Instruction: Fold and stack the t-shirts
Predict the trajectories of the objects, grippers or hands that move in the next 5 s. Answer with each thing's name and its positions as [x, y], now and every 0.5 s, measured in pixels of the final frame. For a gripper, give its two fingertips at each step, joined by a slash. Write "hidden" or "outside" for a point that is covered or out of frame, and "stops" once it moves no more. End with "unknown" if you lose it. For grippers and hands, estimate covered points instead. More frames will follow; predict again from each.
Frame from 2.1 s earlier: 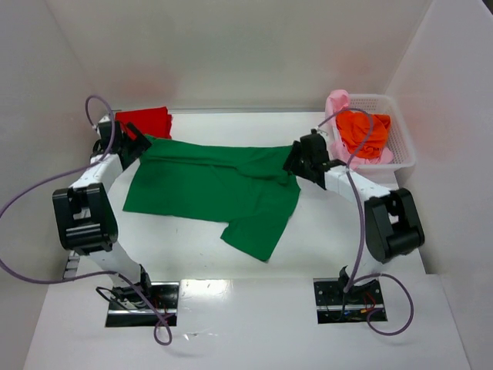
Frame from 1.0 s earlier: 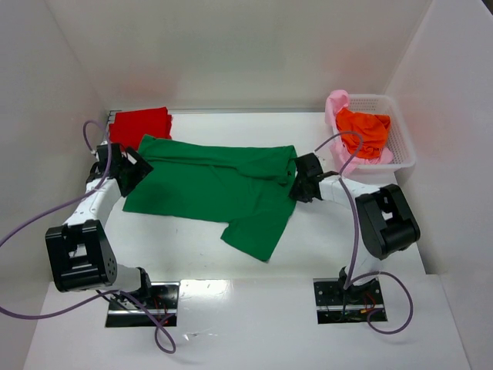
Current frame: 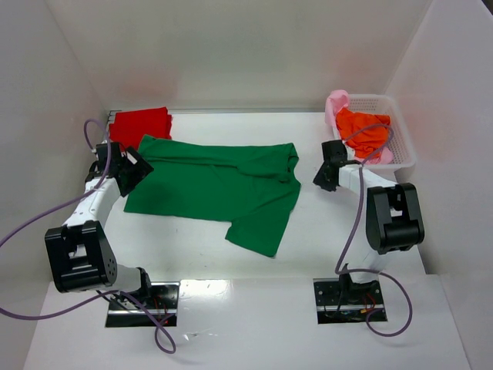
green t-shirt: [220, 187] [220, 187] [220, 187] [223, 186] [236, 185] stops
robot's left gripper: [134, 186]/[151, 170] [134, 186]/[151, 169] [136, 185]/[153, 169] [135, 177]/[152, 161] [136, 177]/[153, 161] [138, 182]/[157, 167] [139, 178]/[157, 164] [151, 147]/[167, 136] [157, 147]/[172, 137] [154, 146]/[168, 137] [153, 141]/[159, 138]
robot's right gripper: [318, 184]/[322, 186] [291, 186]/[303, 191] [291, 192]/[296, 195] [297, 192]/[297, 192] [313, 188]/[313, 188] [303, 173]/[317, 179] [297, 163]/[314, 171] [291, 165]/[304, 172] [293, 168]/[294, 168] stops

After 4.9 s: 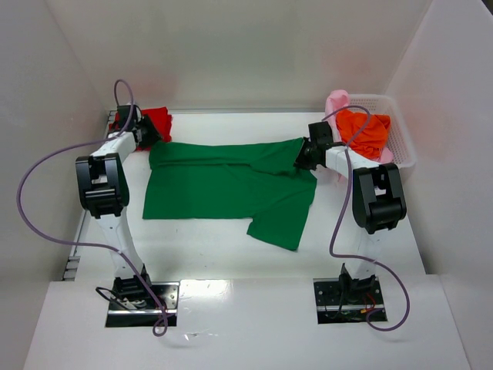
robot's left gripper: [153, 142]/[161, 137] [148, 142]/[157, 136] [153, 143]/[154, 143] [150, 137]/[150, 137] [150, 135]/[150, 135] [144, 139]/[155, 132] [139, 130]/[156, 119] [148, 155]/[162, 146] [151, 161]/[163, 154] [152, 167]/[161, 161] [150, 167]/[158, 161]
robot's right gripper: [295, 165]/[295, 165] [295, 168]/[295, 168] [295, 168]/[295, 168] [301, 174]/[301, 174] [305, 175]/[305, 175] [299, 173]/[309, 179] [297, 139]/[308, 144] [297, 150]/[306, 154] [297, 153]/[301, 155] stops

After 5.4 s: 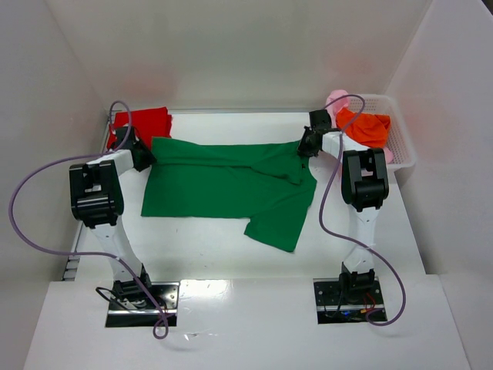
robot's left gripper: [148, 165]/[154, 160] [150, 160]/[150, 160] [150, 163]/[150, 163] [143, 161]/[154, 153] [135, 148]/[154, 136] [145, 166]/[167, 156] [141, 187]/[165, 176] [142, 191]/[164, 179] [136, 191]/[157, 178] [136, 193]/[157, 179] [143, 209]/[161, 194]
robot's right gripper: [300, 154]/[300, 154] [300, 154]/[300, 154] [310, 152]/[310, 152] [305, 149]/[313, 153] [297, 135]/[309, 140] [296, 159]/[316, 168] [300, 185]/[320, 198] [296, 212]/[316, 226] [288, 218]/[302, 227] [296, 223]/[297, 223] [299, 220]/[299, 220]

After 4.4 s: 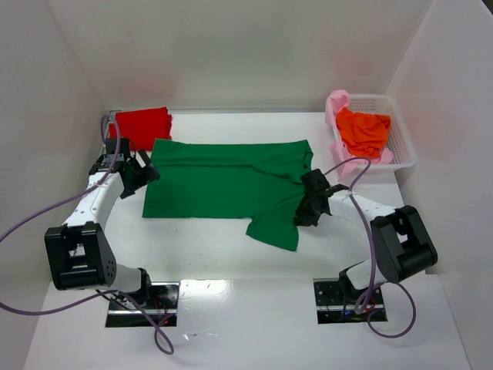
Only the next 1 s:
robot's left gripper: [135, 192]/[156, 178] [143, 209]/[161, 193] [141, 219]/[157, 203]
robot's right gripper: [295, 223]/[296, 223] [298, 221]/[298, 221] [308, 214]/[308, 214]

